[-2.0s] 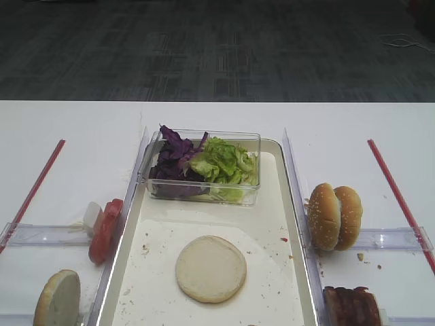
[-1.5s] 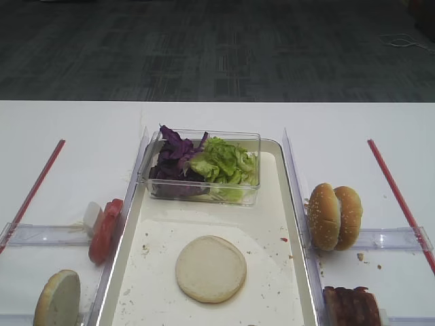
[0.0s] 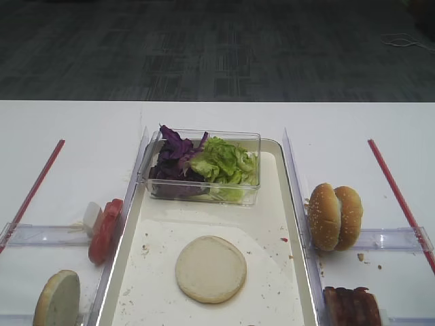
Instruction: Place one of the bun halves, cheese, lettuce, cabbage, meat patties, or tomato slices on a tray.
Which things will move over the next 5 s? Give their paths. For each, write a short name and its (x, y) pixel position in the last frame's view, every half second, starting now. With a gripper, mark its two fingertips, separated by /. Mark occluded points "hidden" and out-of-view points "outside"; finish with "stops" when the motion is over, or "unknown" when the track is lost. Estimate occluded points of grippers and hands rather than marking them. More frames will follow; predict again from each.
green lettuce leaf: (214, 158) (214, 158) (214, 158) (214, 158) (214, 158) (214, 158) (214, 160) (216, 165) (216, 155) (216, 140) (215, 125)
robot's right gripper: outside (429, 196)/outside (399, 150)/(429, 150) (385, 143)/(415, 142) (295, 154)/(320, 148) (223, 169)/(247, 159) (211, 152)/(235, 142) (214, 175)/(228, 169) (216, 154)/(218, 153) (212, 132)/(214, 131) (217, 122)/(219, 121)

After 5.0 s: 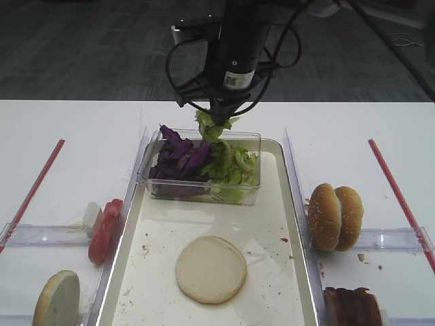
green lettuce leaf: (215, 125) (213, 125) (224, 139) (265, 162) (250, 183) (232, 205) (220, 227) (214, 251) (212, 269) (213, 275) (212, 274)
robot's right gripper: (217, 122)/(219, 121) (219, 120)/(221, 119) (227, 128)/(229, 127) (271, 155)/(273, 154) (286, 174)/(288, 173) (255, 193)/(257, 191) (231, 220)/(234, 219) (220, 250)/(223, 248) (205, 265)/(221, 253) (193, 273)/(228, 248) (188, 237)/(224, 212)

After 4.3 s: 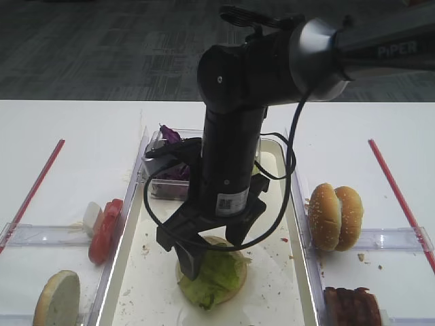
robot's right gripper: (193, 273)/(228, 248) (193, 265)/(227, 240) (183, 171)/(224, 148) (229, 149)/(267, 131) (377, 108)/(420, 102) (401, 103)/outside (428, 156)/outside outside outside outside outside

